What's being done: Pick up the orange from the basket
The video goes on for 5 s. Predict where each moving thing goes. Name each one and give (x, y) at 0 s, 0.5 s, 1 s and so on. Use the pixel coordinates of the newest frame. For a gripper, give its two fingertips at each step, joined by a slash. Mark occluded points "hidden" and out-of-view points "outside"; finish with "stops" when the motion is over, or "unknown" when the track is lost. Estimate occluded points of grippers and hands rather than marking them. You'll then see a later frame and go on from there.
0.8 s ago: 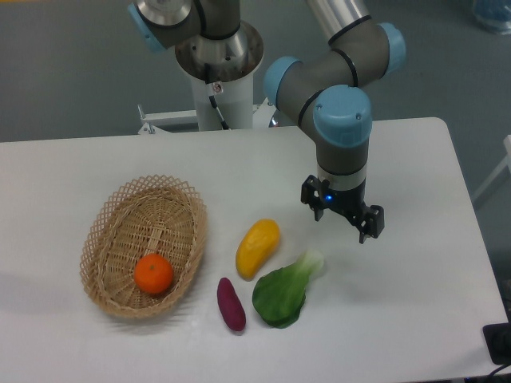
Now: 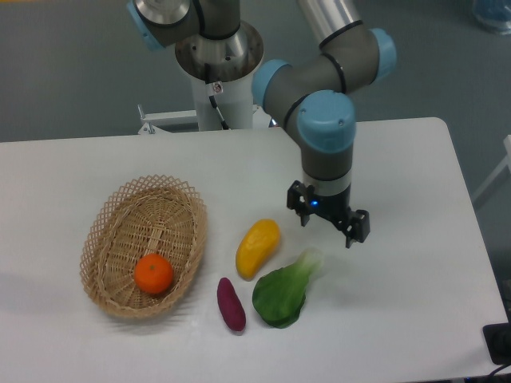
orange: (153, 274) (153, 274) (153, 274) (153, 274) (153, 274) (152, 274) (151, 274) (148, 274) (149, 271) (173, 260) (212, 241)
gripper: (352, 242)/(310, 222) (306, 260)/(260, 248) (235, 272)/(189, 265) (187, 274)/(144, 262) (175, 277)/(134, 264) (173, 278)/(133, 264) (170, 279)/(131, 265) (159, 278)/(138, 270) (159, 276)/(136, 268) (177, 262)/(152, 254) (214, 243)/(190, 234)

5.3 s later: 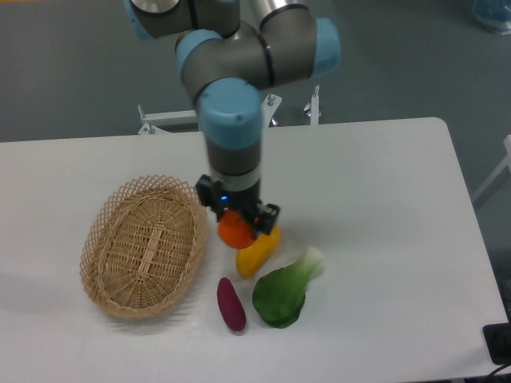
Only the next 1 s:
orange: (237, 229) (303, 207) (341, 193)
gripper: (253, 232)/(229, 221) (310, 215)/(288, 201) (355, 199)/(336, 185)

